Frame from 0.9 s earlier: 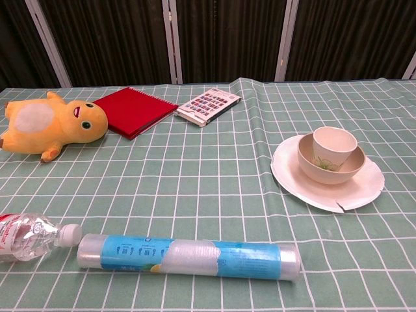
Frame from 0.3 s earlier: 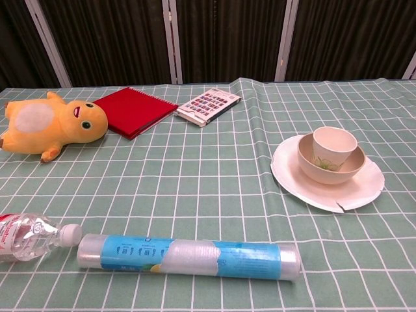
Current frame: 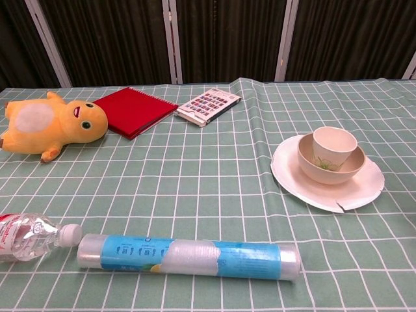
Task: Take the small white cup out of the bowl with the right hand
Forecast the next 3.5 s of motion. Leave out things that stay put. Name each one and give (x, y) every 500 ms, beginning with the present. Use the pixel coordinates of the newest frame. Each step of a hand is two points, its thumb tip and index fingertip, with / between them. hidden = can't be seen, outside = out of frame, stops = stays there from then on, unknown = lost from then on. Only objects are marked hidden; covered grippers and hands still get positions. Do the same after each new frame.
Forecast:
small white paper cup: (332, 151) (332, 151) (332, 151) (332, 151) (332, 146) (395, 95) hidden (415, 165)
right robot hand: outside (394, 148)/(394, 129) (365, 155)/(358, 134) (353, 160)/(347, 145) (348, 145)/(346, 137) outside outside outside

